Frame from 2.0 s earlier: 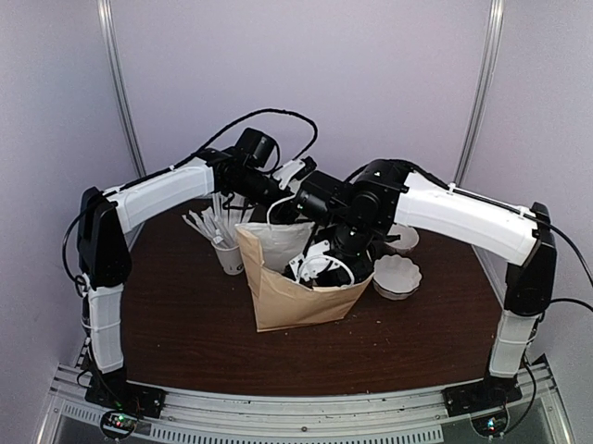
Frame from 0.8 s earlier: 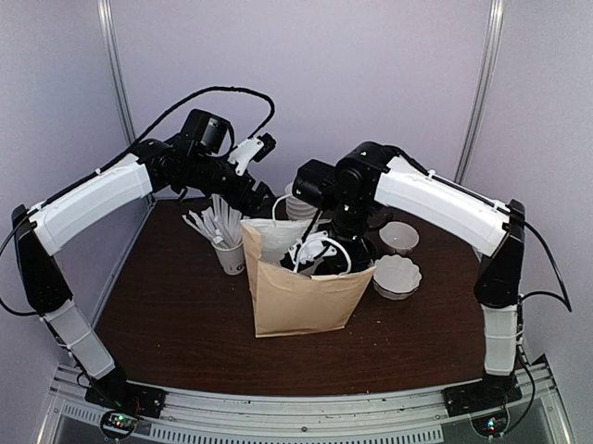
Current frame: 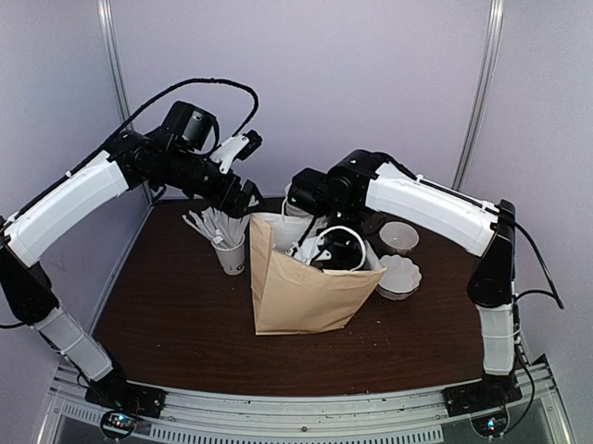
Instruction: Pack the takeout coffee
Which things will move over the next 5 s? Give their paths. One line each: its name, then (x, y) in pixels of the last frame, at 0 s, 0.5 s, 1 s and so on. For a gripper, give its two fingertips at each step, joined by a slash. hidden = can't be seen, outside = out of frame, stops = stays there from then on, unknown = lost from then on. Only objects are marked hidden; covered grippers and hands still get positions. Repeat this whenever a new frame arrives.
brown paper bag: (312, 274) (311, 275) (310, 276) (309, 280) (309, 285) (309, 286) (309, 286) (304, 273) (309, 273) (315, 331) (312, 326)
coffee cup with black lid: hidden hidden hidden hidden hidden (329, 297) (329, 297) (323, 284) (323, 278) (329, 320) (330, 319)
cardboard cup carrier: hidden hidden hidden hidden hidden hidden hidden hidden (298, 286) (302, 313) (301, 316)
robot's left gripper: (241, 190)/(265, 207) (247, 226)/(280, 244) (227, 219)/(261, 241) (230, 216)/(263, 238) (224, 191)/(258, 216) (253, 203)/(278, 229) (279, 214)/(290, 233) (289, 233)/(289, 233) (292, 244)/(292, 244) (296, 297)/(296, 298) (295, 293)/(295, 293)
robot's right gripper: (338, 292)/(329, 268) (335, 293)/(328, 268) (335, 295)/(329, 269) (320, 298)/(314, 269) (318, 282)/(310, 239) (327, 267)/(316, 220) (338, 253)/(328, 204) (393, 212)/(393, 167) (423, 231)/(432, 195) (421, 233)/(430, 198) (419, 234)/(426, 201)

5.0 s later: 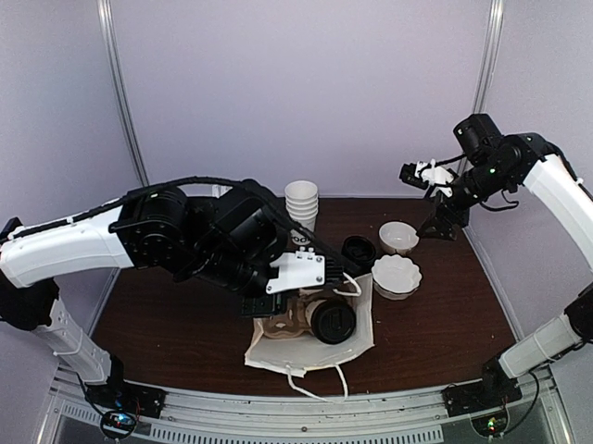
brown paper bag: (312, 326) (312, 299) (313, 300) (307, 289) (298, 282) stops
coffee cup with black lid: (330, 318) (329, 307) (333, 309) (327, 297) (318, 288) stops
white wrapped straw: hidden hidden hidden hidden hidden (218, 228) (218, 228) (220, 215) (224, 197) (206, 171) (216, 207)
robot's left gripper: (295, 293)/(295, 293) (297, 268)/(297, 268) (301, 267)/(301, 268) (289, 255)/(290, 256) (282, 238)/(290, 253) (230, 165)/(250, 192) (204, 203)/(221, 211) (211, 216)/(222, 221) (217, 208)/(217, 209) (160, 151)/(161, 151) (144, 175)/(144, 175)
robot's right gripper: (419, 234)/(426, 201) (425, 208)/(416, 174) (387, 297)/(370, 273) (359, 268)/(346, 242) (405, 212)/(405, 191) (416, 228)/(423, 213) (421, 226)/(432, 214) stops

